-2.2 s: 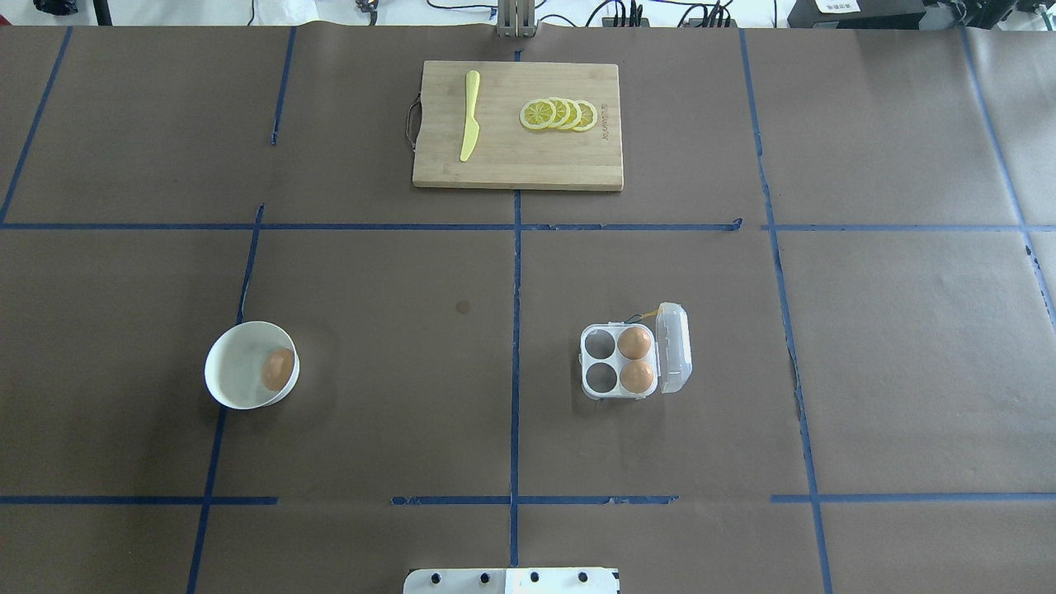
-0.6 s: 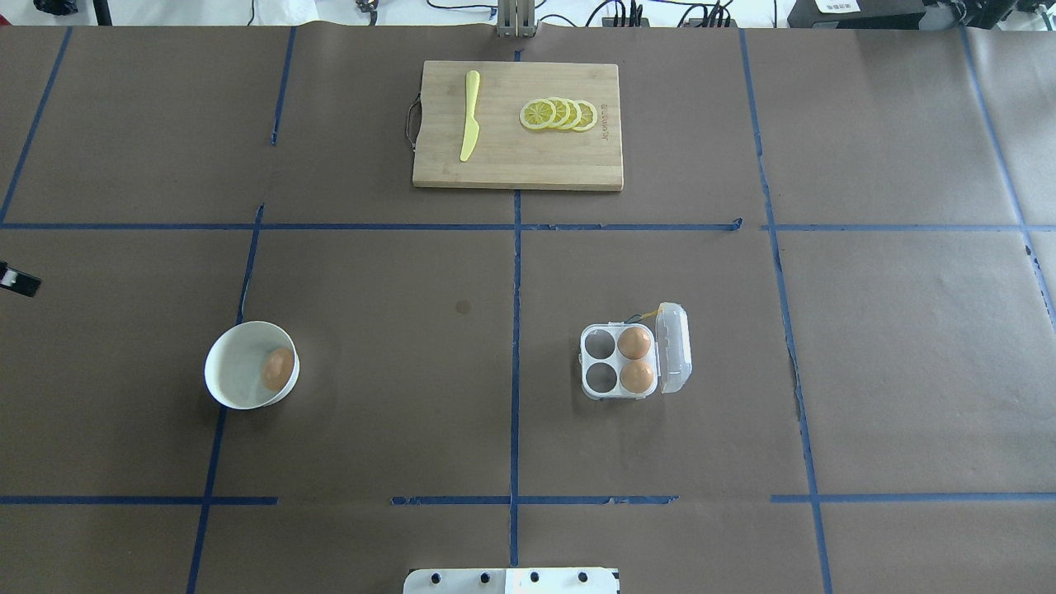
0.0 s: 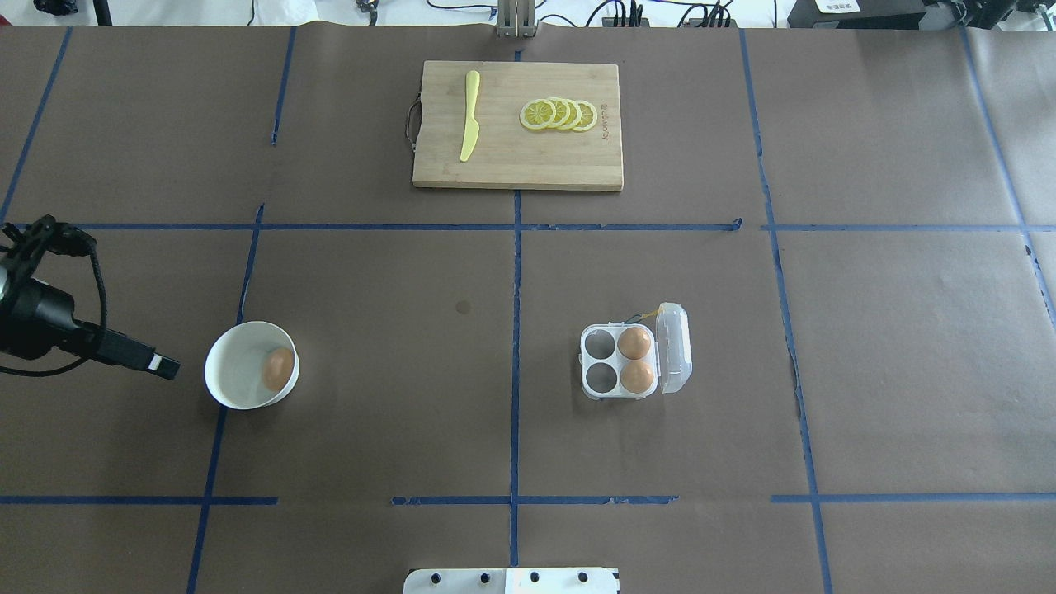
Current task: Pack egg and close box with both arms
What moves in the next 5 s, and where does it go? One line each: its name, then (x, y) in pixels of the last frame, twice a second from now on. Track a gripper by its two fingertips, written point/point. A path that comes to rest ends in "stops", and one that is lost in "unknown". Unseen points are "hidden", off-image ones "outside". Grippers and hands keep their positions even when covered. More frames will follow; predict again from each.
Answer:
brown egg: (277, 368) (277, 368) (277, 368) (277, 368) (277, 368) (277, 368) (276, 369) (273, 364) (271, 359) (261, 350) (323, 339)
robot's left gripper: (136, 358)/(171, 370) (185, 384)/(227, 389) (234, 382)/(275, 381) (243, 387)/(280, 385) (248, 381)/(283, 379) (255, 377)/(287, 375) (260, 378)/(291, 377) (268, 378)/(290, 377) (263, 371)/(286, 370) (252, 359)/(274, 358) (280, 344)/(302, 343)

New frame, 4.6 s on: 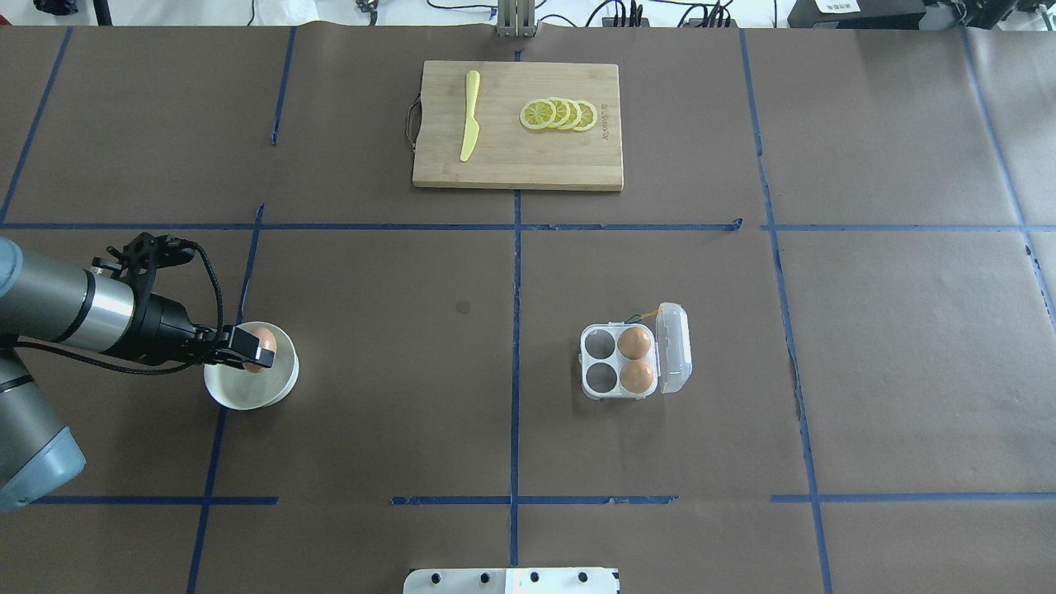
brown egg: (259, 348) (338, 336) (416, 324) (498, 334) (581, 350) (599, 351) (604, 349) (607, 348) (606, 350) hidden hidden
robot's left gripper: (252, 358)/(274, 356) (295, 338)/(317, 337) (435, 336)/(462, 335) (539, 349)/(568, 355) (577, 358)/(605, 374) (586, 343)/(615, 359) (591, 346)/(620, 362) (596, 346)/(625, 362) (595, 348)/(623, 364) (593, 348)/(623, 365) (579, 342)/(638, 376)

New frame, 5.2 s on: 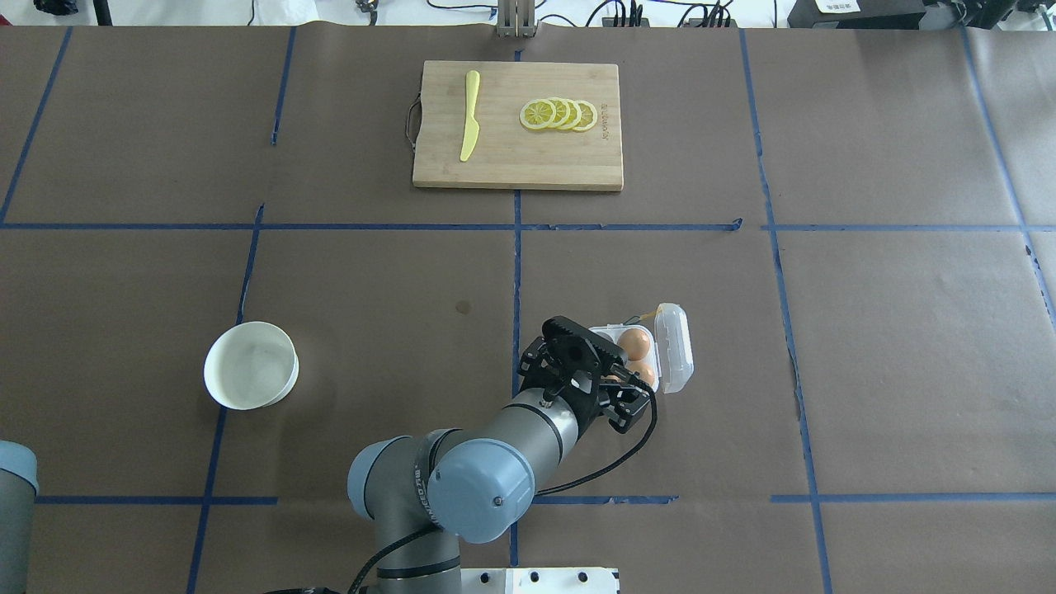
robot's left gripper: (580, 341)/(639, 375) (556, 297)/(617, 329) (478, 245)/(534, 271) (360, 221)/(412, 241) (232, 204)/(282, 219) (120, 164)/(173, 192) (83, 161)/(137, 193) (49, 156)/(104, 189) outside/(1, 185) outside outside
robot's right gripper: outside outside outside (952, 260)/(1004, 260) (837, 287)/(890, 291) (770, 328)/(823, 334) (671, 350)/(727, 357) (610, 335)/(673, 348) (681, 285)/(745, 302) (849, 253)/(913, 260) (1046, 252)/outside

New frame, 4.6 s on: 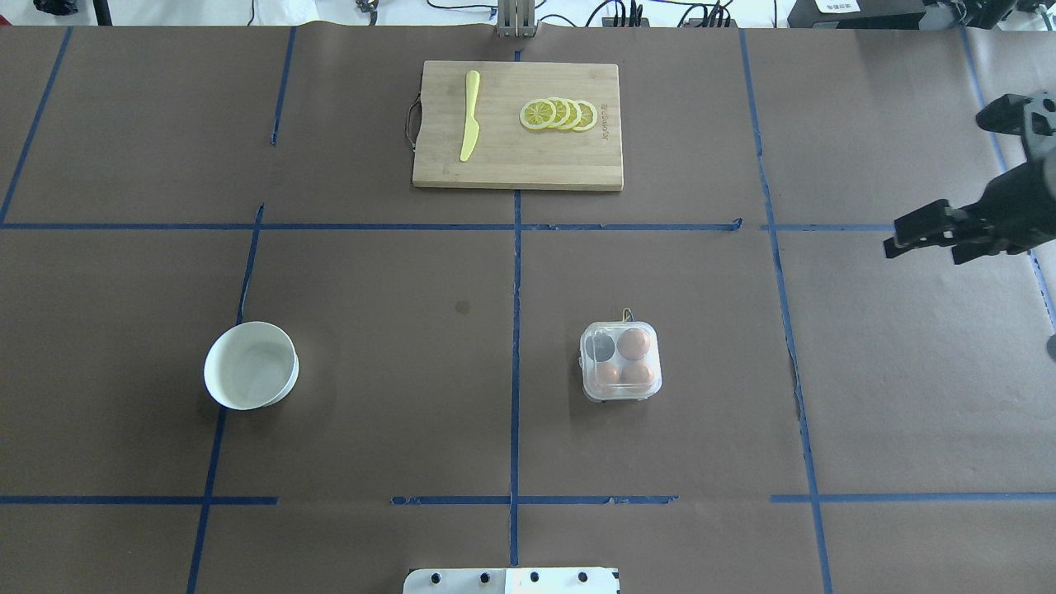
robot's right gripper: (888, 251)/(952, 256) outside outside outside outside outside outside outside outside outside outside

